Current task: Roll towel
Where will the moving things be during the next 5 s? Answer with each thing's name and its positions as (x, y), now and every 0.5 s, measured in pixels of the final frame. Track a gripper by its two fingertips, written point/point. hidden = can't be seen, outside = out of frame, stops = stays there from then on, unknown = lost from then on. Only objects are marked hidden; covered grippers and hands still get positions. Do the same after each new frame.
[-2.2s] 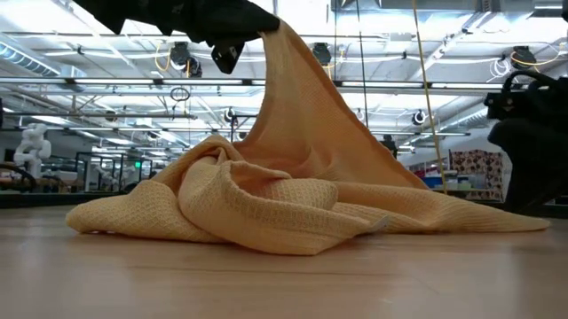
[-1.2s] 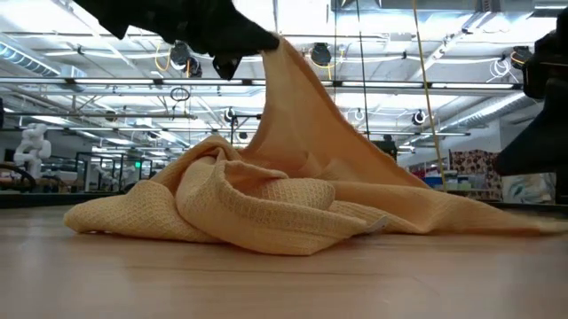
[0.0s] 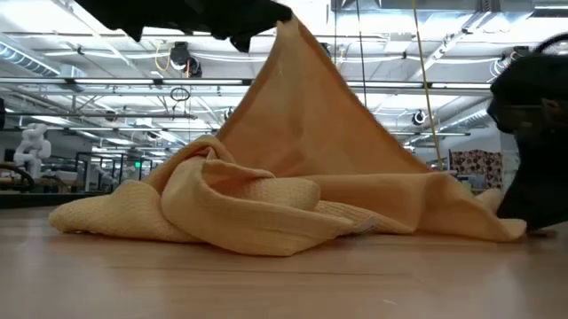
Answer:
yellow waffle-weave towel: (286, 170) (289, 170) (292, 172) (292, 172) (292, 172) (294, 172) (297, 172) (297, 180) (297, 189) (295, 197) (291, 204)
robot's left gripper: (290, 16)/(290, 15) (288, 15)/(288, 14) (294, 20)/(293, 19) (294, 18)/(293, 17) (294, 22)/(294, 21) (295, 22)/(294, 21) (300, 17)/(300, 15) (341, 53)/(341, 52) (431, 82)/(431, 79) (427, 105)/(436, 57) (377, 116)/(380, 131)
robot's right gripper: (501, 247)/(503, 249) (501, 146)/(503, 147) outside outside outside outside outside (486, 159)/(486, 159) (458, 155)/(457, 155) (480, 170)/(480, 170) (499, 185)/(498, 185)

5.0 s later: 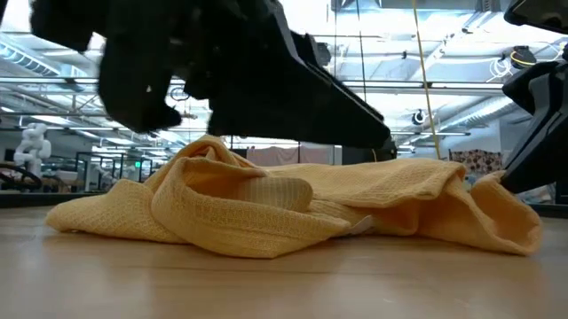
yellow waffle-weave towel: (291, 204) (291, 204) (291, 204) (292, 202) (299, 196) (306, 196) (306, 204) (309, 202) (314, 193) (312, 194) (311, 196)
robot's left gripper: (377, 116)/(380, 131) (405, 132)/(400, 154) (400, 158)/(395, 194) (400, 183)/(397, 201) (405, 54)/(405, 54) (430, 129)/(431, 129) (430, 158)/(430, 158) (430, 159)/(431, 158) (461, 110)/(463, 107) (455, 123)/(458, 119) (452, 135)/(454, 131)
robot's right gripper: (499, 185)/(498, 185) (498, 183)/(498, 183) (498, 183)/(498, 183) (501, 179)/(500, 179) (501, 150)/(500, 150) (538, 197)/(535, 196) (540, 196)/(490, 163) (496, 152)/(461, 113) (508, 138)/(473, 105) (514, 138)/(477, 104) (548, 166)/(493, 129)

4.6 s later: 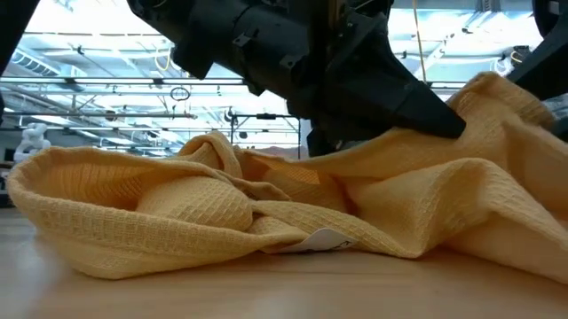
yellow waffle-weave towel: (311, 195) (311, 197) (309, 200) (308, 202) (307, 203) (305, 204) (301, 206) (297, 208) (290, 211) (280, 214) (282, 213)
robot's left gripper: (453, 126)/(455, 122) (451, 138)/(454, 134) (450, 147)/(452, 143) (449, 148)/(451, 144) (444, 155)/(447, 152) (441, 160)/(443, 157) (432, 173)/(434, 170) (429, 176)/(431, 174) (390, 219)/(392, 218) (383, 225)/(384, 224) (412, 165)/(413, 163)
robot's right gripper: (523, 144)/(482, 110) (556, 174)/(496, 136) outside/(533, 61) outside/(560, 112) outside/(515, 168) outside (545, 244)/(501, 221) outside outside outside outside

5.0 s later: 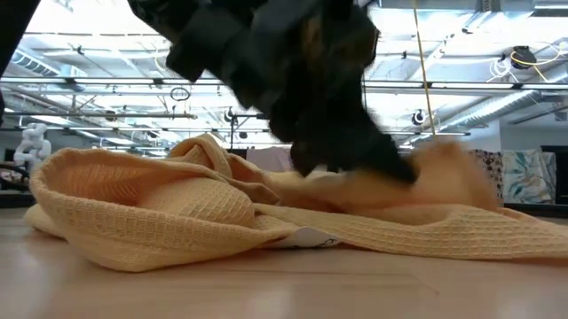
yellow waffle-weave towel: (282, 213) (271, 206) (297, 167) (300, 170) (304, 174) (318, 178) (330, 179) (326, 184) (326, 185) (331, 180) (334, 177)
robot's left gripper: (412, 165)/(413, 163) (311, 124)/(310, 123) outside (443, 48)/(443, 46) (383, 28)/(383, 27) outside outside (386, 4)/(387, 3) (392, 6)/(392, 5) outside outside
robot's right gripper: outside outside outside outside (479, 241)/(477, 236) outside (481, 204)/(485, 193) (466, 210)/(468, 207) outside (521, 202)/(519, 189) (534, 193)/(534, 182)

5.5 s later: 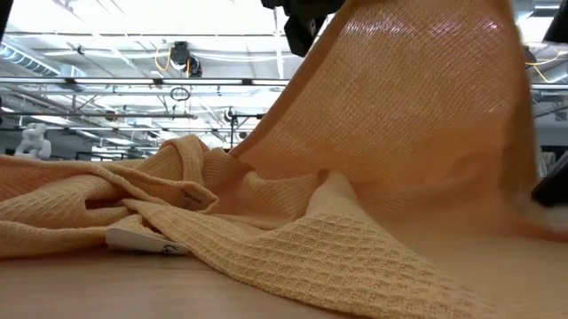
yellow waffle-weave towel: (337, 177) (346, 177) (328, 192) (309, 209) (328, 204) (357, 216) (354, 207) (355, 199) (358, 193) (358, 192) (354, 180)
robot's left gripper: outside outside outside (364, 180)/(365, 180) (295, 225)/(295, 225) (292, 146)/(291, 146) (287, 58)/(286, 57) (322, 42)/(321, 41) (326, 35)/(326, 34) (327, 34)/(326, 33) (329, 28)/(329, 28)
robot's right gripper: (534, 194)/(534, 194) outside outside outside (493, 146)/(493, 146) (490, 162)/(490, 162) (513, 169)/(511, 166) outside (553, 224)/(535, 207) outside (504, 235)/(504, 235)

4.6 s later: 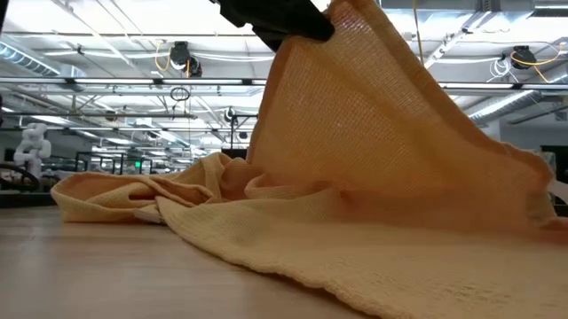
yellow waffle-weave towel: (358, 191) (353, 177) (348, 168) (356, 165) (356, 164) (356, 165) (357, 172) (343, 183) (322, 184) (309, 180) (296, 176)
robot's left gripper: (327, 33)/(327, 33) (328, 23)/(327, 22) (328, 5)/(328, 4) outside outside outside (371, 4)/(371, 3) (352, 25)/(352, 24) (337, 29)/(337, 28) (288, 52)/(288, 51) (293, 55)/(293, 55)
robot's right gripper: outside/(556, 182) (514, 228)/(514, 228) outside outside (557, 188)/(561, 167) outside outside (530, 185)/(524, 180) (363, 223)/(363, 223) (324, 171)/(324, 171) (382, 164)/(382, 163)

